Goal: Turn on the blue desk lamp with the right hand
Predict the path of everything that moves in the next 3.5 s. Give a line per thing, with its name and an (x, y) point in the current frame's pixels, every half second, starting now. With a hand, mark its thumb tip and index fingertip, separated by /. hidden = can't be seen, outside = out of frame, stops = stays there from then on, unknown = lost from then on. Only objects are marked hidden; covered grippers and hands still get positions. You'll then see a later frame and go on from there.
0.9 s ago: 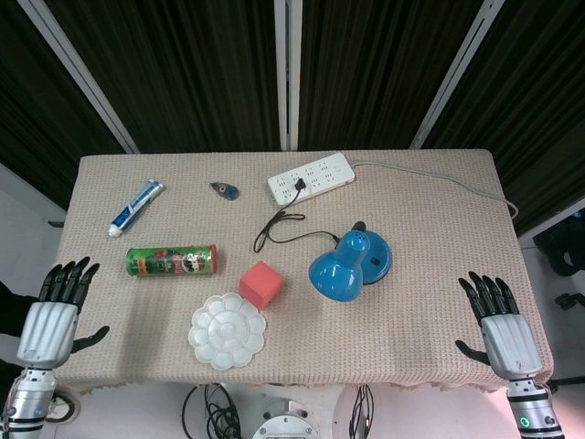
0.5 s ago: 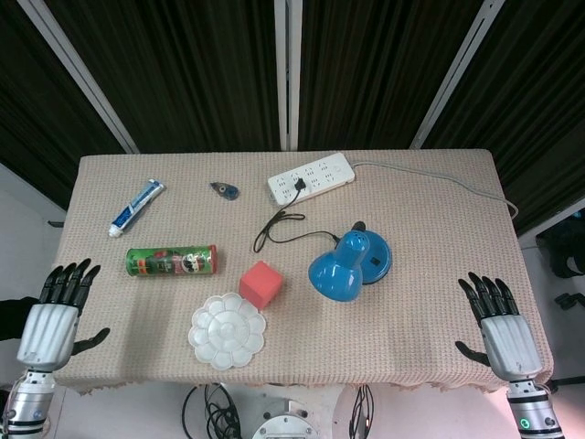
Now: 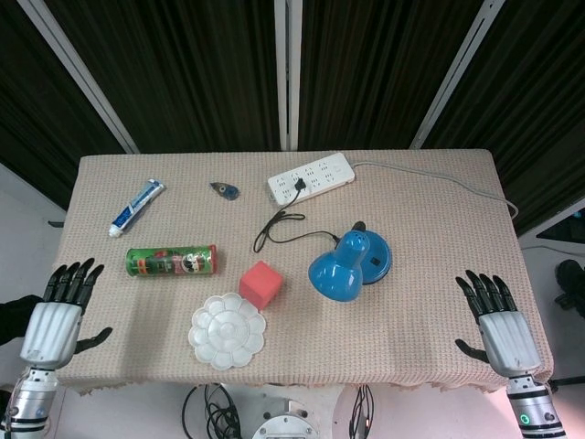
right robot hand: (457, 340)/(457, 278) (441, 328)/(431, 266) (411, 306)/(395, 266) (399, 300)/(381, 261) (394, 296)/(375, 260) (394, 299)/(373, 260) (393, 293)/(377, 255) (439, 311)/(432, 261)

